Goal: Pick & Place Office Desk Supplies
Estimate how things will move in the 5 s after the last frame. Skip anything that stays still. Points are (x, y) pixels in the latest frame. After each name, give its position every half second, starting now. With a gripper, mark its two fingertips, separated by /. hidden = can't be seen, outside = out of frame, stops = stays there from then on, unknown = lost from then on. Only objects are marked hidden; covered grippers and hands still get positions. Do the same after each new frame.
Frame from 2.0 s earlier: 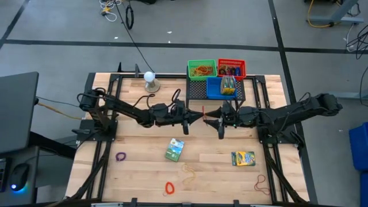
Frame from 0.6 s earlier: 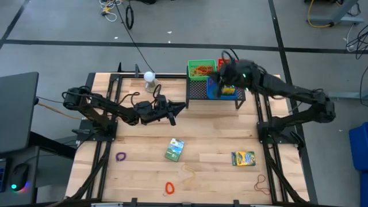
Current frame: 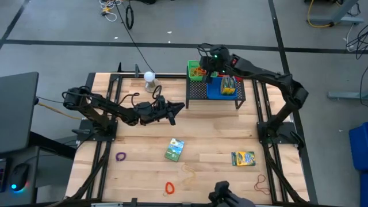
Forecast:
robot's left gripper: (184, 104)/(185, 105) (184, 104)/(185, 105) (184, 105)/(185, 106) (184, 105)/(185, 106) (184, 107)/(185, 108) (183, 110)/(184, 111) (184, 112)/(184, 113) (185, 137)/(185, 137) (188, 163)/(188, 165) (190, 168)/(191, 173) (191, 167)/(191, 171)
robot's right gripper: (201, 63)/(201, 63) (200, 69)/(202, 65) (200, 68)/(205, 63) (200, 65)/(208, 63) (203, 63)/(210, 58) (224, 88)/(224, 88) (227, 112)/(227, 112) (222, 123)/(223, 123) (220, 128)/(220, 128) stops

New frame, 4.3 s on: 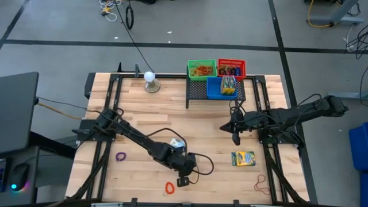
robot's left gripper: (191, 167)/(191, 172) (191, 167)/(191, 171) (192, 168)/(191, 172) (192, 169)/(192, 173) (192, 170)/(192, 170) (193, 155)/(193, 155) (183, 129)/(183, 129) (175, 135)/(175, 136) (169, 135)/(168, 139) (171, 135)/(171, 139) (174, 137)/(174, 139)
robot's right gripper: (220, 129)/(220, 128) (220, 129)/(220, 128) (220, 129)/(220, 129) (220, 129)/(220, 129) (219, 129)/(219, 128) (217, 126)/(217, 125) (214, 122)/(214, 121) (206, 128)/(207, 126) (202, 130)/(203, 127) stops

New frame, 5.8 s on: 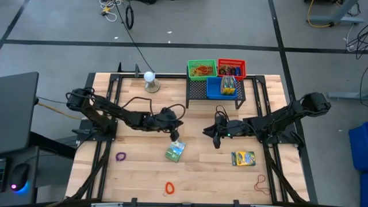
yellow rubber band: (184, 126) (189, 124) (204, 125) (205, 125) (204, 127) (203, 115) (204, 94) (204, 73) (199, 69) stops
robot's left gripper: (183, 123)/(183, 123) (188, 121)/(188, 121) (202, 122)/(202, 123) (205, 121)/(205, 121) (203, 118)/(204, 121) (190, 111)/(192, 113) (182, 107)/(183, 108) (182, 105)/(183, 107) (183, 112)/(184, 114) stops
robot's right gripper: (203, 132)/(204, 130) (204, 134)/(206, 129) (201, 129)/(204, 123) (201, 126)/(202, 124) (202, 126)/(202, 125) (205, 124)/(205, 124) (207, 114)/(207, 113) (208, 70)/(208, 70) (202, 60)/(202, 60) (201, 62)/(201, 62) (201, 66)/(205, 62)

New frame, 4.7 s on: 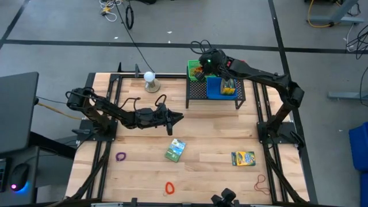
robot's right gripper: (202, 65)/(204, 63) (200, 67)/(206, 61) (200, 65)/(201, 65) (201, 69)/(202, 69) (199, 71)/(207, 67) (198, 69)/(206, 60) (200, 65)/(210, 60) (200, 62)/(212, 63) (195, 54)/(205, 57) (203, 61)/(208, 56) (222, 90)/(222, 90)

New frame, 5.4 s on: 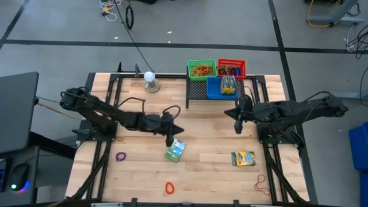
purple hair tie: (121, 156) hidden hidden hidden hidden hidden (196, 126) (212, 123) (220, 105) (228, 87) (229, 63)
robot's left gripper: (185, 129)/(185, 130) (156, 154)/(156, 154) (130, 161)/(134, 163) (122, 157)/(127, 159) (126, 158)/(126, 158) (165, 139)/(165, 140) (195, 126)/(195, 126) (211, 129)/(211, 129) (210, 127)/(210, 129) (201, 118)/(201, 121) (197, 119)/(197, 119)
robot's right gripper: (224, 111)/(225, 111) (223, 114)/(223, 113) (223, 111)/(223, 111) (222, 110)/(222, 110) (222, 110)/(222, 110) (222, 111)/(222, 111) (219, 118)/(219, 117) (212, 133)/(212, 126) (211, 125)/(211, 125) (223, 108)/(223, 108) (239, 59)/(239, 59)

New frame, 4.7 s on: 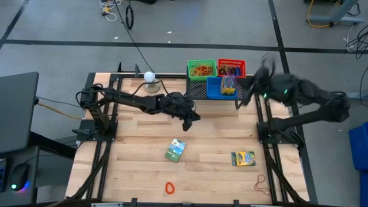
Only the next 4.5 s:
purple hair tie: (231, 79) (228, 60) (226, 67) stops
green and blue box: (175, 150) (175, 150) (175, 150) (175, 150) (175, 150) (175, 150) (175, 150) (175, 150) (179, 150) (183, 149)
robot's left gripper: (200, 117)/(201, 119) (196, 121)/(196, 121) (196, 123)/(196, 123) (195, 120)/(195, 121) (195, 122)/(195, 122) (185, 140)/(185, 140) (169, 152)/(173, 154) (168, 150)/(178, 153) (166, 148)/(176, 151) (174, 148)/(176, 149)
robot's right gripper: (233, 84)/(233, 83) (232, 59)/(233, 59) (229, 66)/(230, 66) (235, 65)/(240, 64) (254, 96)/(254, 96) (232, 116)/(232, 116) (226, 121)/(226, 121) stops

